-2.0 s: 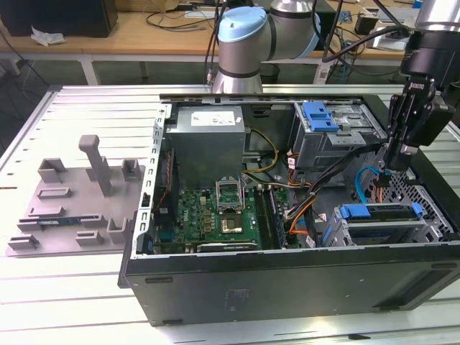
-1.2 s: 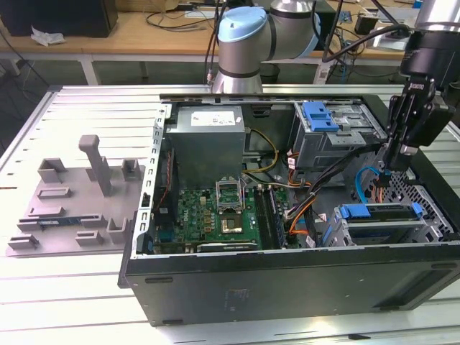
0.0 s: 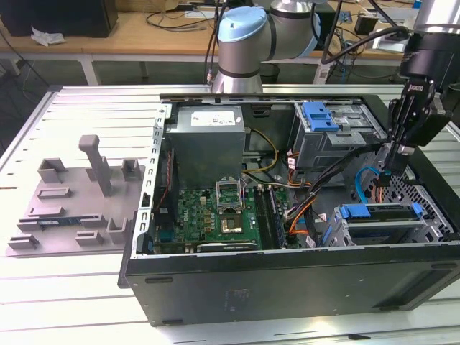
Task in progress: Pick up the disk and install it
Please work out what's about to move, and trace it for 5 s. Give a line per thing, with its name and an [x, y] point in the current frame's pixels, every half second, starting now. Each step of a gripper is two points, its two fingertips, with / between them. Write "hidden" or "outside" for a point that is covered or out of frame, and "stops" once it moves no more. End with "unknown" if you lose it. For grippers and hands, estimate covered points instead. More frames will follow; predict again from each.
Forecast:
black power connector with orange wires: [384, 180] [383, 180] [382, 179] [381, 179] [381, 179] [382, 180] [382, 180] [383, 179] [386, 179] [389, 180] [393, 183]
gripper: [395, 165]/[397, 167] [395, 165]/[396, 166] [390, 165]/[392, 166] [390, 165]/[392, 167] [390, 167]/[392, 169] [389, 169]/[391, 170] [389, 168]/[391, 170] [392, 167]/[393, 169] [397, 170]/[399, 173] [399, 174]/[401, 177] [401, 179]/[403, 182]

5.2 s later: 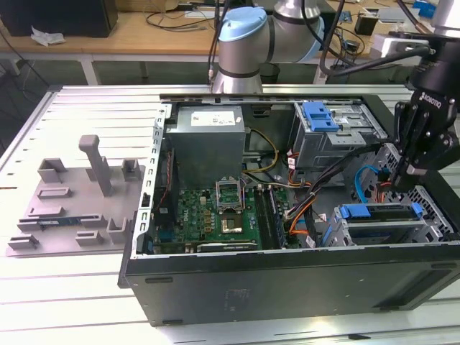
black power connector with orange wires: [395, 185] [398, 187] [399, 187] [399, 187] [399, 187] [399, 189] [399, 189] [399, 190] [399, 191] stops
gripper: [402, 181]/[404, 184] [404, 184]/[406, 187] [404, 184]/[407, 187] [404, 183]/[407, 187] [404, 183]/[406, 186] [404, 185]/[407, 189] [404, 186]/[407, 190] [403, 186]/[405, 190] [404, 189]/[406, 193] stops

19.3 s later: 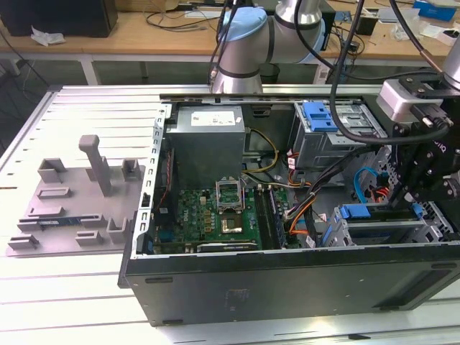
gripper: [398, 200]/[401, 204] [398, 201]/[400, 205] [397, 201]/[400, 205] [397, 201]/[400, 205] [395, 197]/[402, 208] [399, 191]/[406, 203] [407, 179]/[416, 190] [410, 175]/[419, 186] stops

